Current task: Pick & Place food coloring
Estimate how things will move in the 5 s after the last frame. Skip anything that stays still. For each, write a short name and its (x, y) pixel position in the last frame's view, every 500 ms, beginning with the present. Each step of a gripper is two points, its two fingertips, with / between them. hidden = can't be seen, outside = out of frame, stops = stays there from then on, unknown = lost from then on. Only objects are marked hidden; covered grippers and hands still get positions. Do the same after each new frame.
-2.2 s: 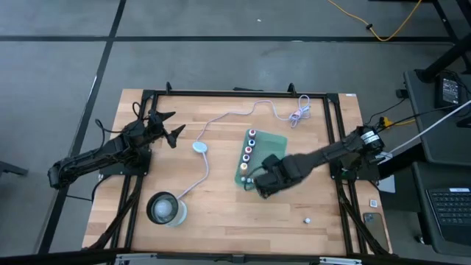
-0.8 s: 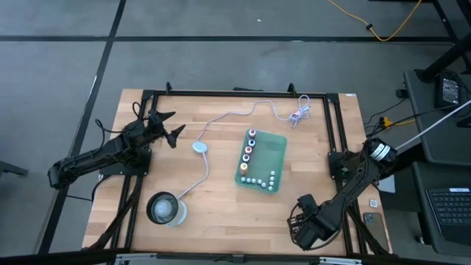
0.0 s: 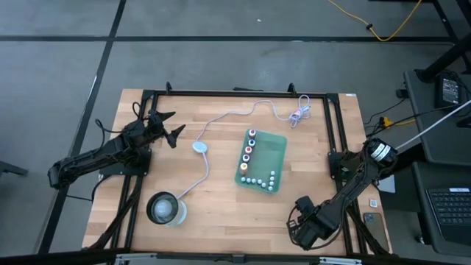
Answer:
robot's right gripper: (304, 221)/(307, 220) (298, 217)/(300, 215) (288, 203)/(290, 200) (276, 176)/(278, 174) (275, 166)/(277, 163) (274, 168)/(276, 166) (274, 169)/(276, 166) (273, 170)/(277, 166) (268, 167)/(272, 163) (254, 160)/(265, 150) (266, 140)/(279, 126)

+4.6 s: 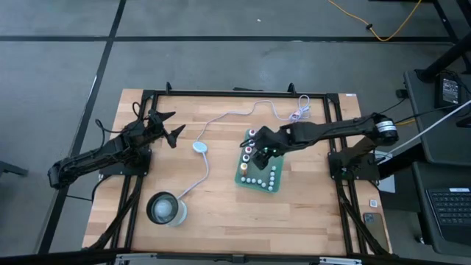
robot's right gripper: (256, 157)/(267, 146) (269, 135)/(282, 121) (274, 111)/(288, 96) (299, 97)/(316, 89) (304, 105)/(320, 99) (303, 111)/(317, 105) (302, 116)/(316, 109) stops

